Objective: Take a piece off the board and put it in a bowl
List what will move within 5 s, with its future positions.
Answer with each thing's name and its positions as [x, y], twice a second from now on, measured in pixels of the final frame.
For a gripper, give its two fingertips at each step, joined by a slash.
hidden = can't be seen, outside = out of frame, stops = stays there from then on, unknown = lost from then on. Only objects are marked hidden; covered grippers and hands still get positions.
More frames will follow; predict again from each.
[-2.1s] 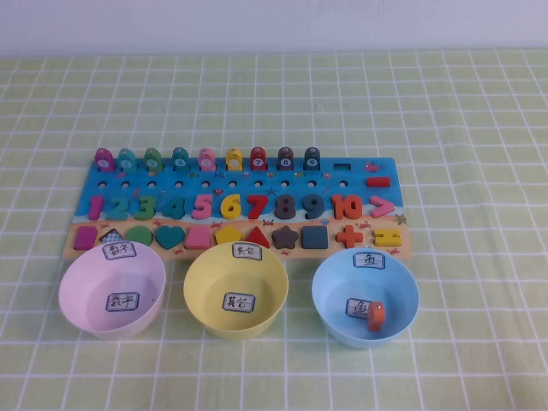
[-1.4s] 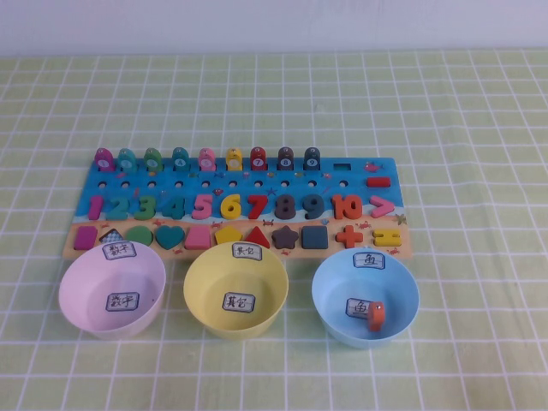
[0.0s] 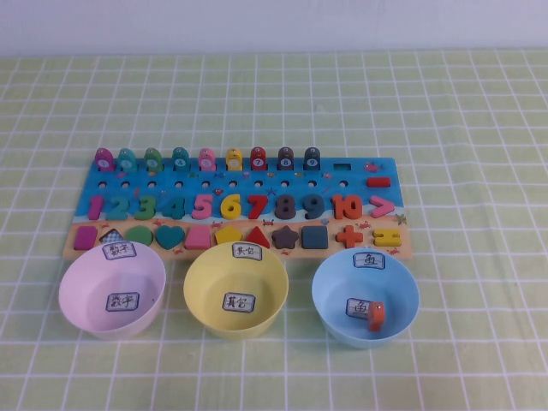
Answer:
dark blue number 9 piece: [313, 206] [313, 206] [313, 206] [313, 206] [313, 206] [313, 206] [313, 206] [314, 206] [314, 206] [315, 206] [315, 190]
robot's right gripper: outside outside [536, 139]/[536, 139] [374, 151]/[375, 150] [318, 201]/[342, 184] [308, 202]/[327, 183] [302, 197]/[323, 180] [308, 206]/[329, 190] [305, 205]/[327, 190] [309, 201]/[322, 192] [313, 188]/[326, 178]

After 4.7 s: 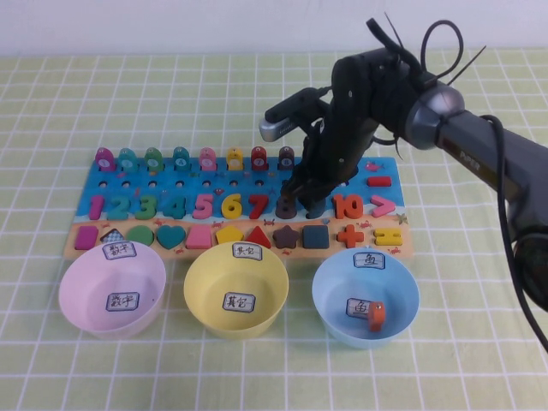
dark blue number 9 piece: [315, 206] [315, 179] [335, 185] [386, 241] [367, 272] [265, 268] [163, 277] [125, 296] [118, 300] stops
robot's right gripper: [310, 198]/[323, 189] [312, 181]/[325, 171] [311, 136]/[326, 126] [382, 238]/[398, 226] [360, 261]/[376, 252] [257, 271]/[270, 256] [142, 259]/[154, 244] [114, 275]/[132, 255] [127, 243]/[130, 240] [154, 181]/[154, 181] [267, 158]/[267, 157]

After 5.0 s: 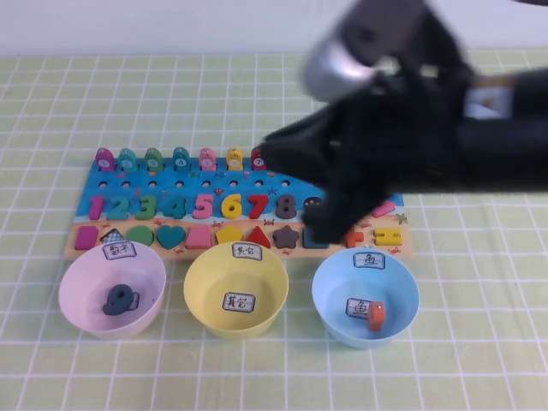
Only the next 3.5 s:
robot's right gripper: [267, 158]/[267, 157] [380, 209]/[380, 209] [391, 247]/[391, 247] [453, 260]/[453, 260] outside outside outside outside

